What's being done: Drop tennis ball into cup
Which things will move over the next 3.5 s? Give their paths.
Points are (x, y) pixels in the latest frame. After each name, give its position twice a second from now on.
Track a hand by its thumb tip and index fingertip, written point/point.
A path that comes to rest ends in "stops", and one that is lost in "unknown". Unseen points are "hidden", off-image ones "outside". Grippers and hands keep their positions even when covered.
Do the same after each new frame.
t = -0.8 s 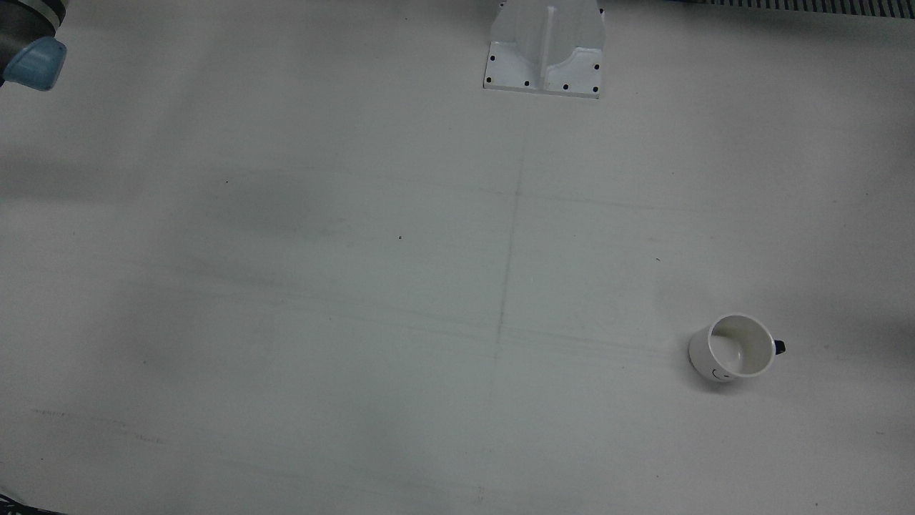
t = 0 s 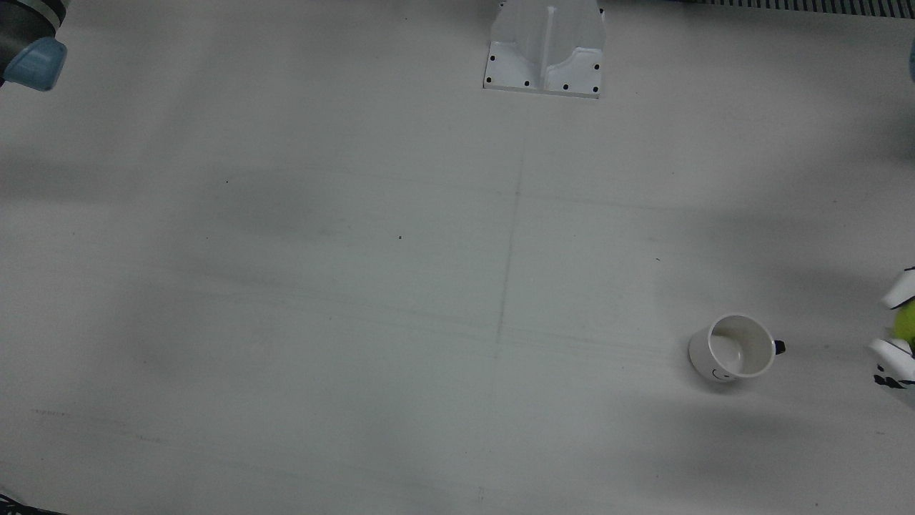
yellow tennis ball: (914, 323) (839, 305) (788, 296) (780, 303) (784, 323) (770, 335) (750, 345) (738, 351)
robot hand: (884, 302)/(872, 345) (798, 279)/(778, 330) (742, 269)/(716, 324) (739, 280)/(709, 336) (739, 277)/(734, 412) (743, 278)/(753, 437) (748, 281)/(770, 445) (751, 283)/(779, 449)

